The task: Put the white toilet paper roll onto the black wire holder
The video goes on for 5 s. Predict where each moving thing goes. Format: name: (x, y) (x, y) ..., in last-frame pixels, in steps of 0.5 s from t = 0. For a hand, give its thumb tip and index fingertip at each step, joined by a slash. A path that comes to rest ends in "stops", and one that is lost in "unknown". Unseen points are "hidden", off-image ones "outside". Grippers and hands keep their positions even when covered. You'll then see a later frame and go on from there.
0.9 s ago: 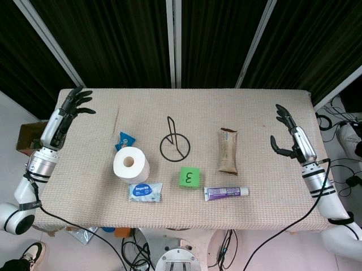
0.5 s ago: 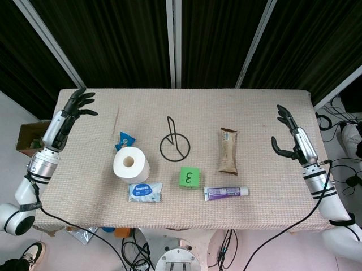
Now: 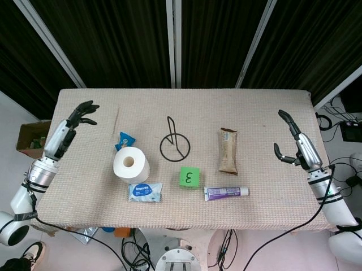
white toilet paper roll: (131, 165) (131, 165) (131, 165) (131, 165) (132, 164) (132, 163) (125, 156) (112, 124) (131, 107) (157, 107) (165, 109)
left robot hand: (97, 124)/(96, 110) (94, 171)/(88, 140) (104, 186)/(97, 151) (120, 184)/(115, 150) (132, 182)/(127, 147) (134, 180)/(130, 144) (127, 173)/(122, 138) (115, 144)/(105, 102) (134, 128)/(126, 82) (159, 127)/(154, 82) (167, 129)/(163, 84)
right robot hand: (275, 143)/(278, 113) (294, 167)/(295, 139) (305, 180)/(306, 152) (308, 181)/(311, 154) (309, 183)/(312, 155) (310, 184)/(312, 157) (311, 183)/(313, 156) (311, 182)/(314, 155) (314, 181)/(318, 154) (317, 181)/(321, 154) (319, 182)/(323, 154)

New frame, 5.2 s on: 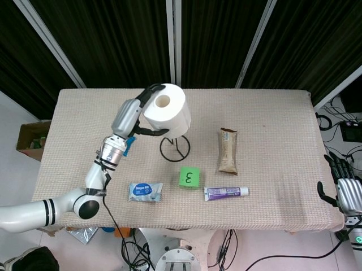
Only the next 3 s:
white toilet paper roll: (167, 111) (170, 117) (173, 126) (173, 133) (176, 141) stops
left robot hand: (169, 130)/(166, 86) (172, 136)/(172, 95) (173, 143)/(175, 105) (172, 147)/(173, 109) (168, 150)/(168, 110) (137, 157)/(133, 117) (68, 186)/(54, 149)
right robot hand: (320, 182)/(324, 155) (319, 182)/(324, 155) (318, 182)/(322, 156) (316, 183)/(320, 156) (315, 182)/(319, 156) (317, 184)/(321, 157) (322, 189)/(325, 162)

